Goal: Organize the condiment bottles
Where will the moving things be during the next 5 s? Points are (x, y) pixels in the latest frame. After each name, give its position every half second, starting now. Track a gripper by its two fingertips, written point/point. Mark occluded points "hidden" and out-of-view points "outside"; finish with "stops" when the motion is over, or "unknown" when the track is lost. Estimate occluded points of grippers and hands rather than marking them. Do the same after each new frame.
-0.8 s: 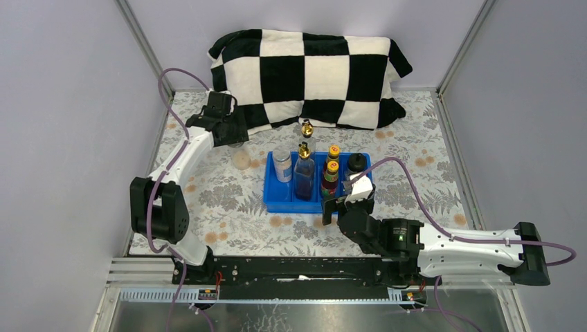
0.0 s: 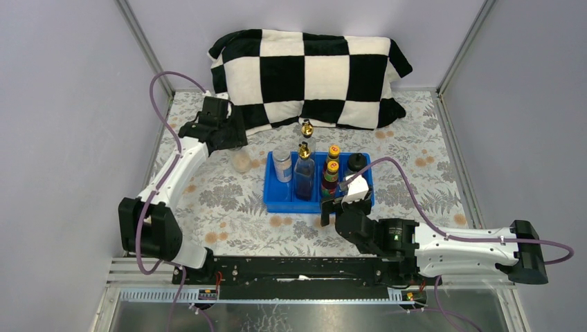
clear shaker jar with silver lid: (238, 154) (241, 160) (246, 168) (247, 176) (252, 179) (272, 176) (278, 178) (279, 180) stops
robot's left gripper: (225, 144)/(244, 140) (228, 152)/(248, 149) (233, 157)/(253, 155) (234, 166)/(255, 165) (238, 169)/(260, 169) (262, 160)/(283, 163) (269, 165)/(290, 169) (271, 168)/(291, 171) (271, 171)/(291, 174) stops
robot's right gripper: (320, 202)/(348, 194) (320, 202)/(348, 194) (320, 202)/(348, 194) (321, 201)/(348, 193) (324, 200)/(352, 193) (331, 198)/(359, 192) (340, 196)/(368, 190) stops

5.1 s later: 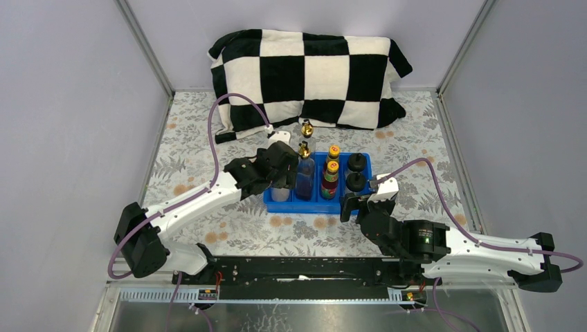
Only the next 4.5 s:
robot's left gripper: (271, 175)/(291, 178) (268, 175)/(291, 178) (267, 173)/(291, 175) (261, 165)/(289, 167) (252, 163)/(279, 166) (247, 168)/(274, 172) (242, 172)/(268, 176) (236, 163)/(258, 164) (229, 158)/(251, 160) (229, 160)/(251, 161)
robot's right gripper: (340, 197)/(369, 191) (340, 198)/(368, 193) (339, 199)/(367, 193) (341, 197)/(370, 189) (346, 190)/(376, 180) (347, 176)/(374, 170) (352, 172)/(378, 169) (355, 175)/(379, 171) (355, 171)/(380, 169) (354, 168)/(379, 166)

